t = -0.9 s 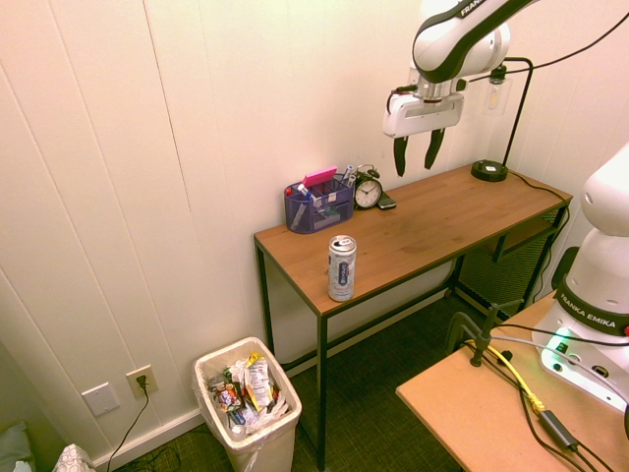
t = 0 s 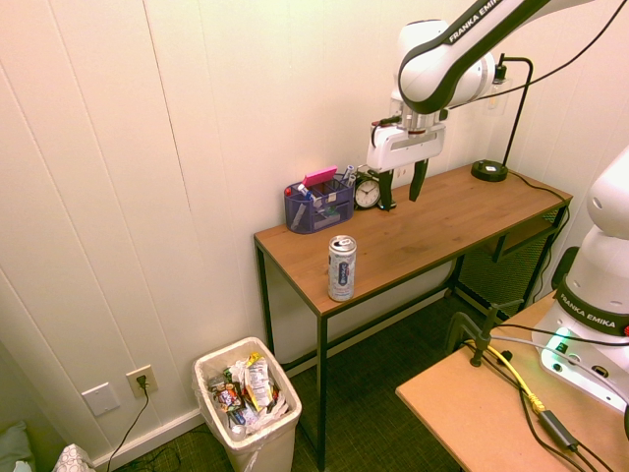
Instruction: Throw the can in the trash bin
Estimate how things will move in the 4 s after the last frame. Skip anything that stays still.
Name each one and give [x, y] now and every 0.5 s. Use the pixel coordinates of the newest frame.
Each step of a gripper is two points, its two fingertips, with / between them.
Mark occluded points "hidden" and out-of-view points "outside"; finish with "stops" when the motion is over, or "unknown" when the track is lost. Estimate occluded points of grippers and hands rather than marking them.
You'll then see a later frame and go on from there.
silver drink can: [342, 268] [342, 268] [342, 268] [342, 268] [342, 268] [340, 267] [303, 265] [263, 268] [239, 271]
robot gripper: [388, 211]/[413, 202] [388, 240]/[411, 225] [351, 259]/[376, 243] [330, 265]/[356, 250] [333, 269]/[358, 253] [335, 267]/[354, 254] [298, 266]/[317, 252] [257, 269]/[279, 256] [231, 273]/[254, 261]

